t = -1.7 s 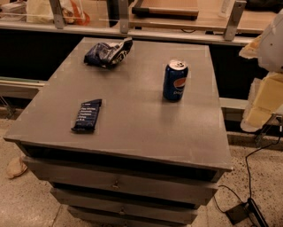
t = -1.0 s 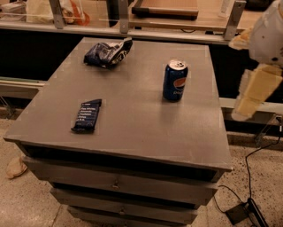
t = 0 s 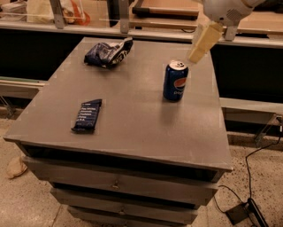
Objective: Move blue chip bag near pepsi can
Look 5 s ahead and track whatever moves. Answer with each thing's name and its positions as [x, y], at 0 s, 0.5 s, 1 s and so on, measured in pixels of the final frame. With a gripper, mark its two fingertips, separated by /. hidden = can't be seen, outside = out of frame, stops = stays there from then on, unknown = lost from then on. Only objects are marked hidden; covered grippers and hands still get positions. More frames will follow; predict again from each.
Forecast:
robot gripper: [191, 62]/[179, 0] [183, 54]/[174, 0] [175, 49]/[170, 0] [167, 44]/[166, 0] [160, 39]/[161, 0] [155, 40]/[154, 0] [150, 43]/[147, 0] [145, 46]/[140, 0] [139, 48]/[133, 0] [139, 50]/[131, 0] [139, 51]/[133, 0]

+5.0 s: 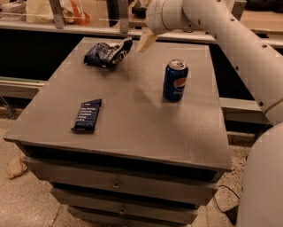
blue chip bag: [108, 54] [108, 54] [108, 54] [108, 54] [108, 54] [108, 54] [105, 51] [102, 48] [105, 47] [117, 44] [126, 46]
robot gripper: [139, 51]/[133, 0] [140, 54]/[133, 0] [139, 56]/[130, 0] [135, 61]/[124, 3] [131, 64]/[118, 7] [123, 63]/[111, 13] [115, 53]/[108, 26] [113, 44]/[110, 34] [116, 42]/[114, 36] [126, 38]/[124, 32] [134, 36]/[132, 30]

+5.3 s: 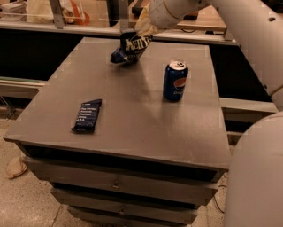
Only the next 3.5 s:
blue chip bag: [132, 48] [139, 52] [150, 55] [158, 59] [161, 61] [162, 66] [167, 79] [167, 79]
blue pepsi can: [175, 81] [175, 81] [175, 81] [175, 81] [175, 81] [180, 85] [196, 98] [232, 130]
robot gripper: [138, 35]/[135, 29] [144, 36]/[142, 31] [155, 39]/[153, 33] [163, 42]/[160, 36] [166, 43]/[164, 37] [170, 50]/[162, 31] [183, 65]/[158, 10] [184, 61]/[162, 2]

